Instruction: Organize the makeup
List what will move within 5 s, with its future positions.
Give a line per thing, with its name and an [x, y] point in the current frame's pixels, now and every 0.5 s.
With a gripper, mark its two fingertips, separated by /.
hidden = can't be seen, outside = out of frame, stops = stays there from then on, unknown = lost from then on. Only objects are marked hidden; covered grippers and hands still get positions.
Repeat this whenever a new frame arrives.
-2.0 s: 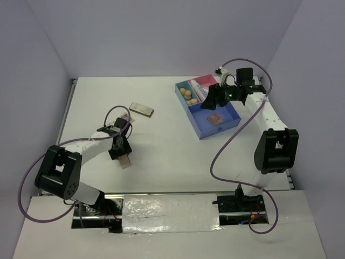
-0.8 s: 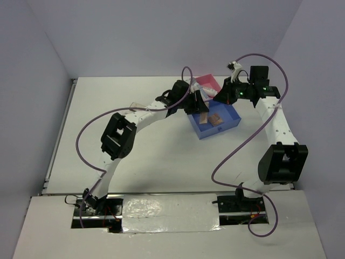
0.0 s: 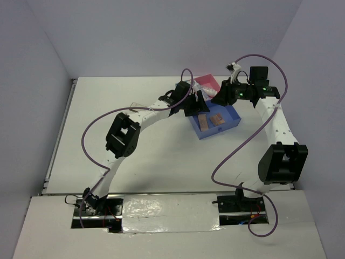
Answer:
robot's left gripper: [199, 114]/[209, 111] [185, 104]/[185, 104] [134, 120]/[134, 120] [114, 132]/[123, 129] [115, 137]/[124, 133] [129, 122]/[131, 121] [137, 113]/[146, 106] [138, 114]/[147, 106] [137, 113]/[146, 104] [135, 115]/[144, 107] [135, 115]/[144, 107]
robot's right gripper: [211, 101]/[214, 99] [211, 95]/[213, 94] [174, 108]/[180, 101] [158, 115]/[168, 106] [150, 115]/[159, 104] [162, 102]/[165, 98] [174, 83]/[184, 69] [182, 97]/[193, 85] [184, 104]/[194, 94] [189, 102]/[199, 91] [190, 104]/[200, 94]

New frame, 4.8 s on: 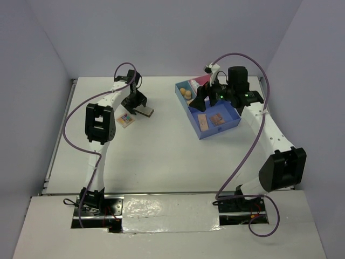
long gold and brown palette: [141, 109] [141, 109] [142, 108] [142, 109] [141, 110] [140, 115] [139, 119] [139, 119] stops
robot's left gripper: [135, 115]/[144, 108] [136, 114]/[144, 104] [136, 113]/[144, 102] [135, 115]/[142, 106] [134, 116]/[141, 108] [134, 119]/[139, 113] [130, 124]/[139, 116] [130, 124]/[140, 115] [135, 121]/[144, 111] [134, 122]/[142, 113] [132, 123]/[141, 115]

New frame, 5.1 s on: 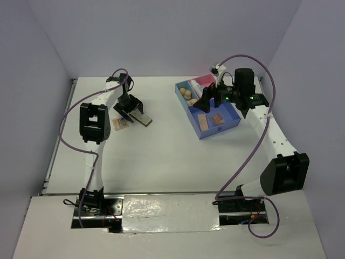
long gold and brown palette: [141, 117] [137, 120] [137, 120] [139, 119] [139, 119] [136, 122] [142, 122] [181, 100] [198, 101] [204, 110] [214, 115]
robot's left gripper: [132, 124]/[141, 115] [129, 125]/[138, 117] [131, 125]/[139, 116] [132, 123]/[141, 115] [132, 123]/[141, 115] [130, 128]/[139, 121] [135, 127]/[143, 121] [178, 102]/[184, 100] [201, 102]/[206, 102] [198, 109]/[205, 109] [192, 106]/[204, 107]
robot's right gripper: [194, 105]/[204, 95] [193, 105]/[203, 95] [193, 105]/[203, 95] [193, 105]/[203, 95] [193, 105]/[203, 95] [193, 105]/[203, 95] [194, 105]/[204, 95] [202, 102]/[211, 94] [218, 95]/[220, 93] [216, 96]/[222, 92] [213, 100]/[225, 90]

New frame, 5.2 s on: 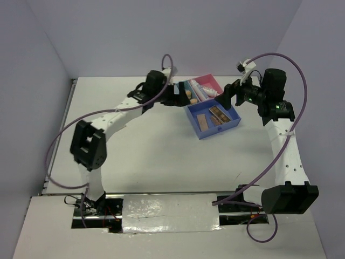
colorful square eyeshadow palette: [118, 125] [118, 125] [118, 125] [117, 125] [117, 124] [116, 124] [119, 123] [138, 119] [155, 121] [159, 125] [160, 128]
robot's left gripper: [175, 100]/[189, 101] [111, 124]/[125, 116] [109, 131]/[119, 125] [108, 130]/[121, 123] [108, 127]/[122, 120] [109, 127]/[123, 121] [110, 127]/[122, 122] [132, 121]/[143, 115] [151, 119]/[159, 121] [158, 120]/[165, 125] [157, 125]/[165, 129]
robot's right gripper: [216, 97]/[229, 87] [204, 104]/[211, 97] [201, 106]/[207, 99] [201, 108]/[207, 102] [200, 109]/[207, 103] [200, 110]/[206, 103] [199, 111]/[205, 105] [179, 121]/[181, 118] [170, 116]/[174, 117] [165, 112]/[170, 114] [159, 120]/[164, 121]

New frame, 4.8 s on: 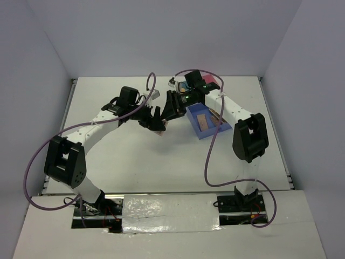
colorful square eyeshadow palette: [161, 127] [160, 128] [161, 127] [161, 126] [167, 120] [193, 108] [210, 107] [203, 122] stops
robot's left gripper: [158, 124]/[166, 129] [157, 125]/[165, 129] [157, 124]/[165, 129] [156, 121]/[165, 127] [154, 118]/[165, 125] [145, 117]/[158, 123] [134, 113]/[148, 115] [129, 114]/[143, 116] [126, 109]/[139, 109] [124, 96]/[138, 97] [120, 97]/[135, 99]
robot's right gripper: [160, 119]/[165, 120] [159, 121]/[164, 121] [159, 122]/[165, 122] [160, 124]/[162, 124] [163, 122]/[164, 122] [196, 103]/[197, 103] [211, 110]/[213, 110] [203, 117]/[211, 116] [212, 99]/[227, 92] [221, 92]/[239, 81] [219, 101]/[237, 94]

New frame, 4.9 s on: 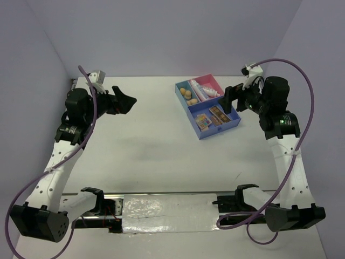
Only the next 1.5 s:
robot's left gripper: [121, 97]/[135, 98] [119, 102]/[133, 103] [119, 108]/[133, 110] [119, 110]/[133, 112]
robot's right gripper: [219, 99]/[237, 91] [223, 103]/[243, 98] [230, 109]/[250, 106] [232, 110]/[253, 107]

